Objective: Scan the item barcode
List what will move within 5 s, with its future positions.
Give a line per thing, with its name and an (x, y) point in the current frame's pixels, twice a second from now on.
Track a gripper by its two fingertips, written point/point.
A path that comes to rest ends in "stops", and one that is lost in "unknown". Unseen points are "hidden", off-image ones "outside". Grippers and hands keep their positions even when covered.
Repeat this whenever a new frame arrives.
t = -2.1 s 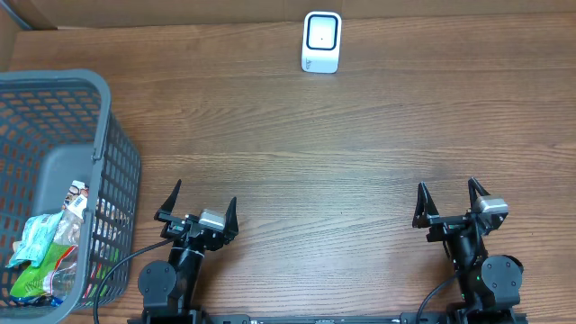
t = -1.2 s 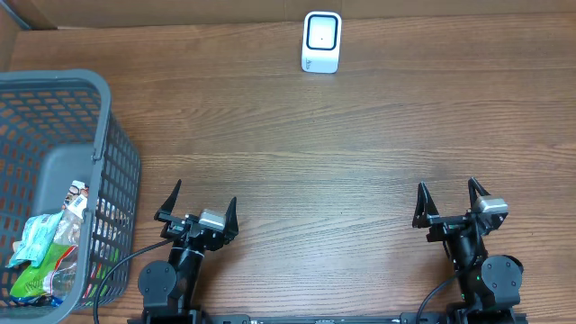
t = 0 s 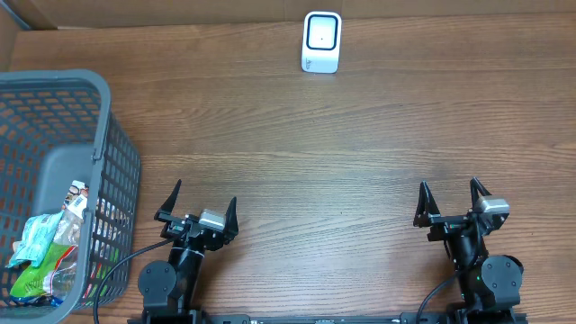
green snack bag: (47, 274) (47, 274) hidden hidden (47, 274) (47, 274) (47, 274) (47, 274) (44, 258) (40, 235) (37, 211)
robot's left gripper: (183, 182)/(229, 198) (183, 182)/(230, 197) (167, 176)/(222, 190) (157, 131)/(214, 147) (165, 106)/(218, 115) (107, 152)/(150, 126) (20, 254)/(49, 195) (53, 287)/(67, 235) (72, 296)/(88, 249) (88, 272)/(88, 271) (52, 220)/(52, 220)
robot's right gripper: (423, 184)/(471, 180) (425, 182)/(473, 178) (440, 170)/(494, 164) (443, 136)/(502, 130) (428, 99)/(485, 92) (410, 101)/(461, 94) (409, 107)/(459, 100) (403, 109)/(451, 104) stops

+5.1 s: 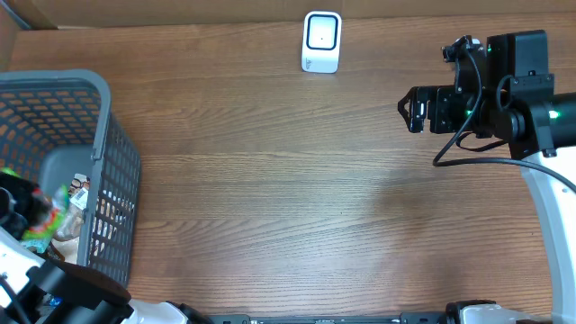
green snack bag: (36, 208) (127, 196) (217, 185) (290, 176) stops
beige and brown pouch: (63, 229) (63, 229) (63, 229) (63, 229) (63, 229) (63, 229) (63, 229) (63, 229) (63, 229) (54, 201) (43, 167)
teal packet: (37, 234) (38, 231) (38, 228) (39, 226) (39, 226) (39, 226) (40, 223) (42, 219) (45, 214) (50, 196) (56, 176)
robot's left gripper: (40, 209)/(41, 209) (106, 114)/(106, 114) (261, 134)/(261, 134) (282, 178)/(303, 178) (223, 127)/(254, 124) (3, 206)/(49, 150) (25, 258)/(50, 206) (70, 255)/(91, 213) (73, 248)/(89, 217) (90, 233)/(91, 232) (36, 177)/(36, 177)

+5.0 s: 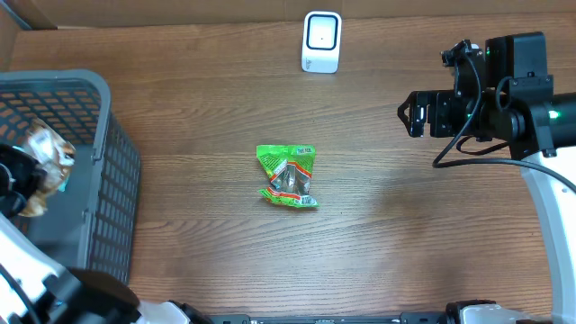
beige and brown pouch: (43, 167) (70, 127) (191, 115) (283, 145) (300, 177) stops
teal packet: (56, 176) (68, 174) (68, 174) (68, 174) (68, 174) (68, 174) (68, 174) (68, 174) (68, 174) (68, 174) hidden
robot's left gripper: (36, 177)/(36, 177) (39, 148)/(39, 147) (207, 120)/(208, 120) (290, 154)/(291, 154) (288, 186)/(301, 186) (240, 127)/(288, 121) (35, 145)/(86, 100) (7, 201)/(36, 151) (50, 203)/(70, 163) (70, 197)/(89, 162) (74, 195)/(91, 165)

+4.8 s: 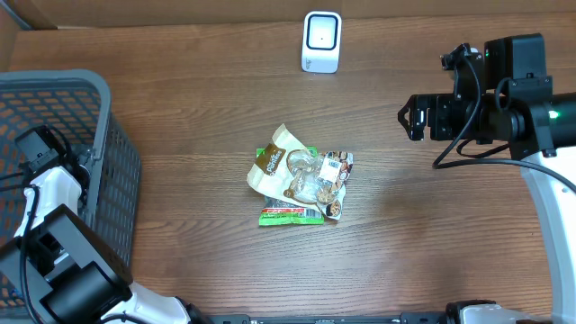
beige and brown pouch: (301, 175) (301, 175) (301, 175) (301, 175) (301, 175) (305, 169) (308, 171) (330, 168) (335, 167) stops
teal packet: hidden hidden hidden (67, 120) (199, 151) (249, 177) (235, 181) stops
robot's left gripper: (77, 197)/(95, 163) (83, 180)/(83, 180) (103, 181)/(103, 181) (92, 131)/(92, 131) (225, 157)/(225, 157) (251, 186)/(260, 186) (241, 163)/(261, 162) (149, 137)/(196, 120) (28, 283)/(56, 220) (36, 284)/(57, 229) (60, 308)/(67, 258)

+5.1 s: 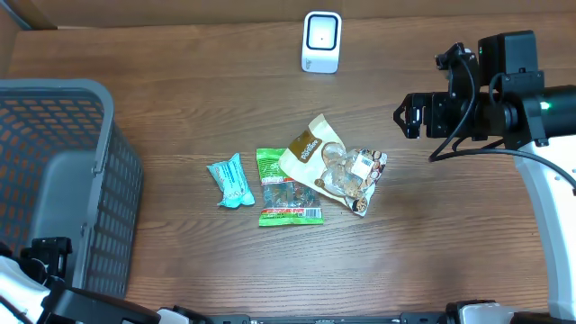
beige and brown pouch: (335, 167) (335, 167) (335, 167) (335, 167) (335, 167) (336, 167) (341, 167) (347, 166) stops
blue cookie pack: hidden hidden hidden hidden hidden (233, 122) (269, 182) (264, 183) (255, 178) stops
robot's left gripper: (62, 308)/(69, 258) (70, 317)/(74, 272) (73, 294)/(73, 294) (92, 235)/(92, 235) (61, 134)/(61, 134) (240, 141)/(240, 140) (269, 187)/(269, 187) (261, 166)/(280, 164) (263, 112)/(297, 113) (265, 113)/(303, 114) (241, 95)/(283, 99)
robot's right gripper: (396, 118)/(441, 116) (395, 116)/(441, 113) (395, 116)/(441, 113) (395, 116)/(441, 112) (395, 113)/(441, 110) (395, 113)/(441, 110) (395, 111)/(440, 108) (394, 111)/(439, 108) (388, 128)/(423, 134) (365, 150)/(380, 154) (347, 175)/(355, 175)

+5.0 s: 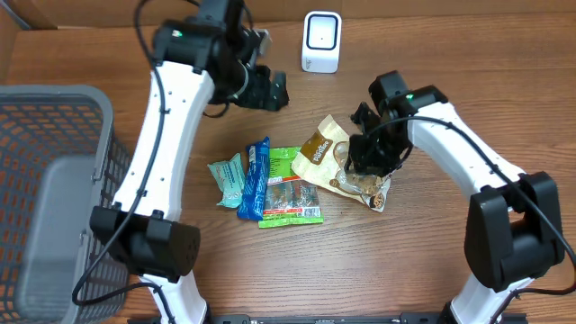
beige and brown pouch: (347, 166) (347, 166) (355, 158) (362, 148) (364, 144) (369, 150) (374, 152) (374, 150) (372, 150) (369, 150) (367, 149)
robot's right gripper: (347, 175)/(355, 175) (352, 189)/(362, 189) (366, 184)/(378, 183) (375, 136)/(395, 129) (311, 91)/(332, 94) (313, 131)/(329, 140) (342, 116)/(360, 123) (391, 126)/(422, 129) (375, 146)/(404, 146) (373, 149)/(390, 149) (374, 155)/(380, 156)

